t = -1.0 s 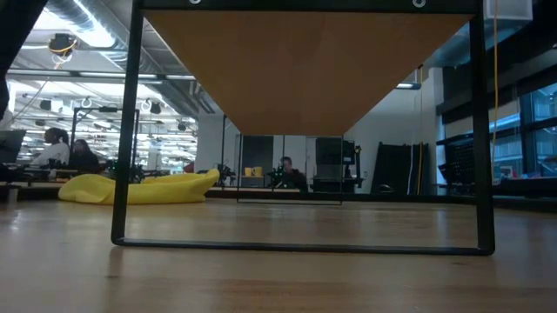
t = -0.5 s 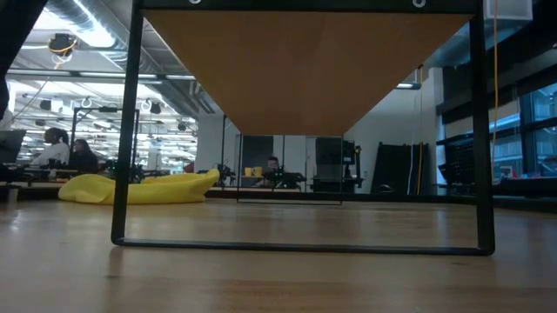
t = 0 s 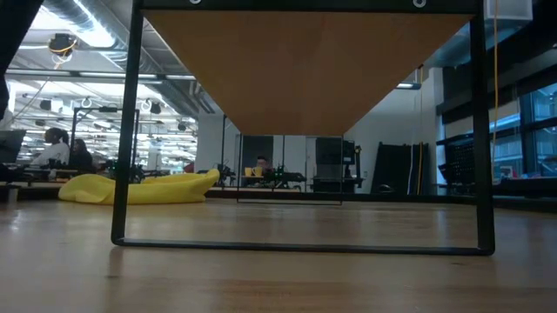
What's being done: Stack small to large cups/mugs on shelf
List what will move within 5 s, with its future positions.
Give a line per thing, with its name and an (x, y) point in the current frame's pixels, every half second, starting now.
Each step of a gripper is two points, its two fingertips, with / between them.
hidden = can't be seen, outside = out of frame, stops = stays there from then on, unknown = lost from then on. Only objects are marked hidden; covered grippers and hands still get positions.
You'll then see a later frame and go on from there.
robot's left gripper: outside outside outside outside outside outside outside outside outside outside (139, 18)/(138, 15)
robot's right gripper: outside outside outside outside outside outside outside outside outside outside outside/(428, 8)

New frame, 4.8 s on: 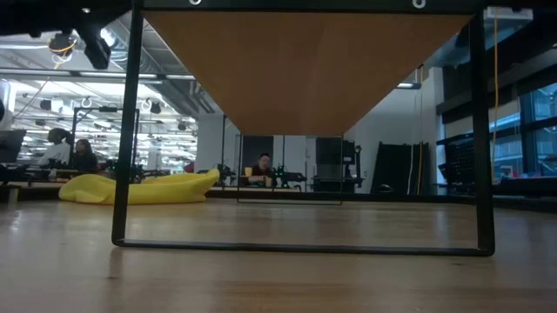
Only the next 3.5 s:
robot's left gripper: (135, 3)/(134, 0) (138, 68)/(138, 66) (123, 120)/(123, 119) (119, 129)/(119, 128) stops
robot's right gripper: outside (439, 22)/(434, 41) (424, 86)/(426, 102) stops

